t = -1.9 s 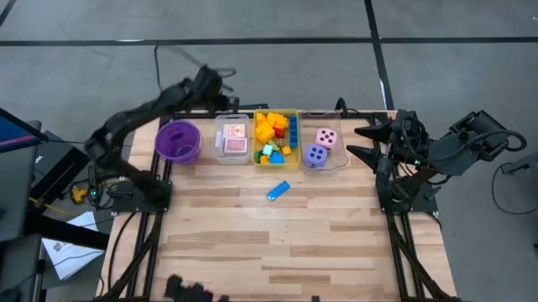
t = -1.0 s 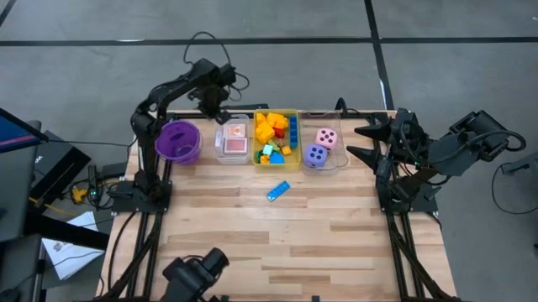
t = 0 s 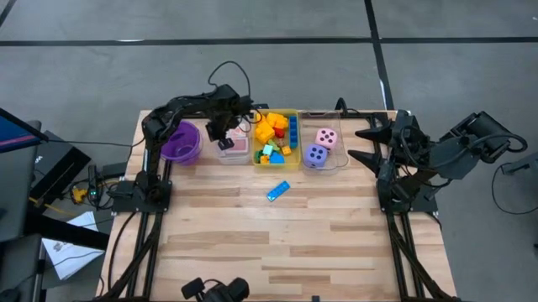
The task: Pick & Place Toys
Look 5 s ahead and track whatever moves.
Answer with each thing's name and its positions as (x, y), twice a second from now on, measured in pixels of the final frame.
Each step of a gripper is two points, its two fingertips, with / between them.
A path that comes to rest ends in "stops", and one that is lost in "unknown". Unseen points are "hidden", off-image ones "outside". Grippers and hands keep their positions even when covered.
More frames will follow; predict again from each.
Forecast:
robot's left gripper: (211, 141)/(211, 141) (216, 136)/(216, 136) (214, 135)/(214, 135) (237, 128)/(237, 128) (261, 158)/(261, 158) (265, 152)/(266, 153) (275, 153)/(277, 163) (275, 171)/(279, 182) (274, 182)/(278, 193) (276, 187)/(281, 198) (273, 190)/(279, 201)

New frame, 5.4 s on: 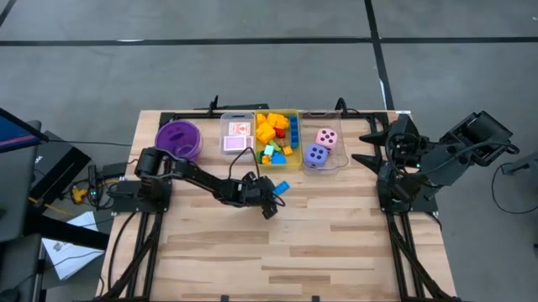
long blue toy brick: (278, 190) (278, 190) (278, 190) (279, 180) (281, 162) (281, 137) (276, 127) (283, 128) (289, 128) stops
robot's left gripper: (269, 188)/(275, 198) (266, 192)/(271, 199) (267, 192)/(271, 199) (271, 186)/(275, 192) (274, 167)/(279, 173) (274, 138)/(280, 141) (271, 134)/(277, 134) (279, 136)/(283, 133) (288, 131)/(292, 128) stops

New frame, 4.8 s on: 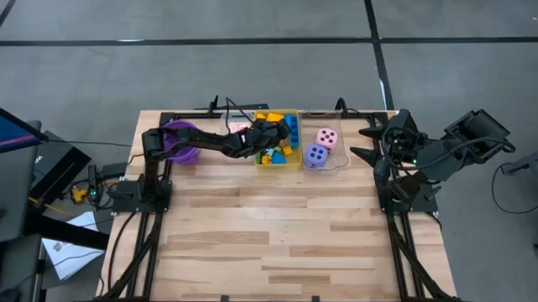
long blue toy brick: (288, 128) (288, 128) (288, 129) (288, 135) (288, 141) stops
robot's left gripper: (285, 134)/(289, 130) (285, 133)/(290, 129) (286, 132)/(290, 128) (285, 133)/(291, 128) (288, 130)/(293, 124) (298, 112)/(302, 110) (290, 123)/(292, 126) (247, 156)/(247, 156) (220, 172)/(220, 172) (213, 172)/(213, 172) (214, 177)/(214, 177)
robot's right gripper: (351, 148)/(359, 132) (351, 148)/(359, 132) (351, 149)/(359, 133) (351, 149)/(359, 133) (351, 149)/(359, 133) (351, 149)/(359, 133) (351, 149)/(359, 133) (349, 146)/(357, 131) (345, 137)/(354, 124) (347, 135)/(357, 123) (348, 132)/(359, 119)

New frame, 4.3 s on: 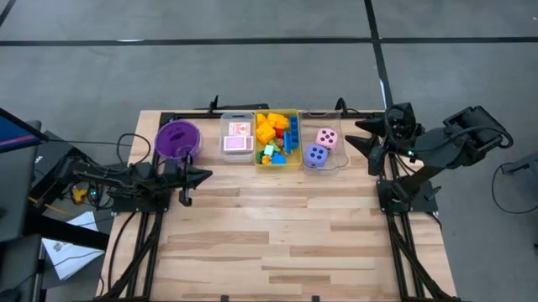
robot's left gripper: (213, 172)/(213, 172) (213, 174)/(213, 174) (214, 182)/(214, 182) stops
robot's right gripper: (345, 136)/(355, 123) (348, 131)/(359, 120) (350, 128)/(361, 116) (350, 113)/(361, 100) (311, 145)/(310, 137) (287, 165)/(287, 165) (303, 183)/(303, 183) (324, 188)/(324, 188) (333, 186)/(333, 186) (337, 179)/(337, 179) (336, 176)/(336, 176)

